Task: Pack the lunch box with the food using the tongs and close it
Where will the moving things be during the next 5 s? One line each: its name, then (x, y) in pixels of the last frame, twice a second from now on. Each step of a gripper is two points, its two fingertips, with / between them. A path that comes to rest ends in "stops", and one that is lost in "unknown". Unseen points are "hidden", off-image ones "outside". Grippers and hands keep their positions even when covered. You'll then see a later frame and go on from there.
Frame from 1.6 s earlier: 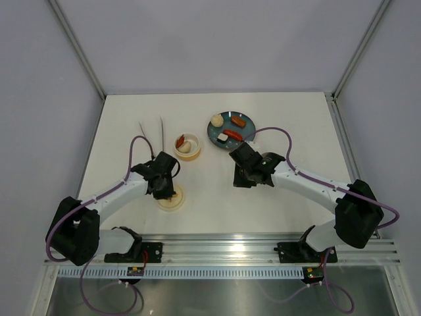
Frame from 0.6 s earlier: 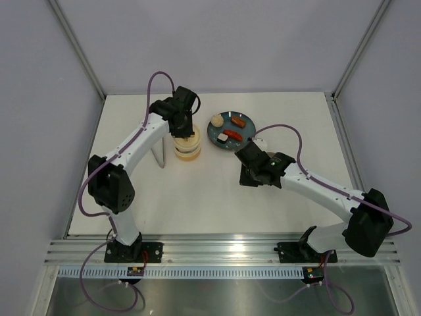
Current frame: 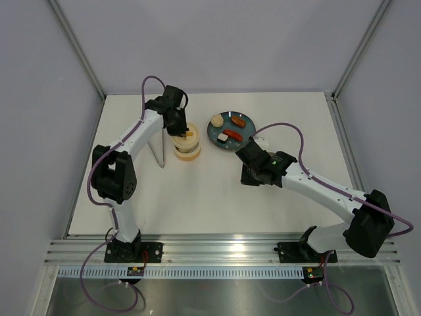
robot's left gripper: (184, 135)/(185, 135) (187, 143)/(187, 143) (186, 143)/(187, 143) (186, 143)/(186, 143) (186, 143)/(186, 143) (186, 143)/(186, 143) (186, 143)/(186, 143) (186, 143)/(186, 143) (185, 144)/(185, 143) (183, 144)/(187, 143) (181, 139)/(197, 138)
robot's right gripper: (243, 181)/(245, 181) (244, 181)/(246, 181) (246, 180)/(248, 180) (263, 167)/(266, 168) (268, 155)/(270, 156) (266, 158)/(268, 158) (273, 144)/(276, 145) (276, 157)/(278, 158) stops

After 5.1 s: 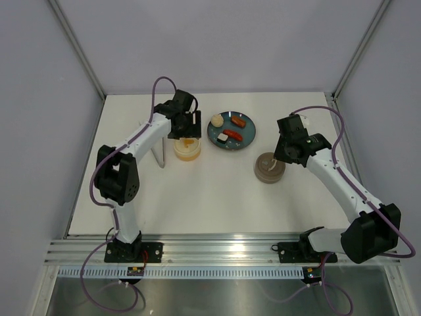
robot's left gripper: (179, 138)/(197, 137) (181, 143)/(195, 143) (179, 138)/(193, 138) (179, 136)/(193, 136) (179, 139)/(193, 138) (180, 143)/(194, 142) (179, 143)/(196, 143) (178, 138)/(194, 138) (181, 136)/(191, 136) (185, 141)/(187, 141) (184, 138)/(188, 138)

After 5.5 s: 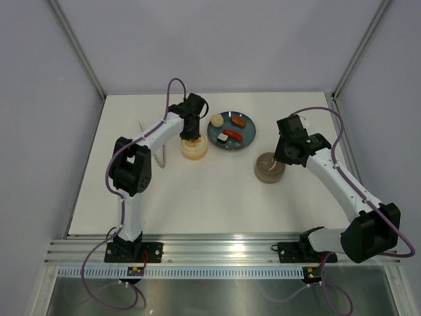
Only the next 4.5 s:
robot's left gripper: (189, 139)/(192, 139) (186, 133)/(191, 133) (193, 140)/(200, 141) (188, 147)/(195, 148) (182, 134)/(190, 134) (180, 134)/(188, 134) (180, 135)/(188, 135) (179, 135)/(187, 136) (170, 139)/(180, 139) (155, 158)/(179, 157)
robot's right gripper: (277, 158)/(280, 159) (277, 158)/(280, 159) (278, 158)/(280, 159) (279, 157)/(283, 159) (276, 157)/(279, 157) (272, 166)/(275, 167) (272, 152)/(274, 153) (265, 157)/(267, 157) (276, 138)/(297, 145) (288, 158)/(312, 168)

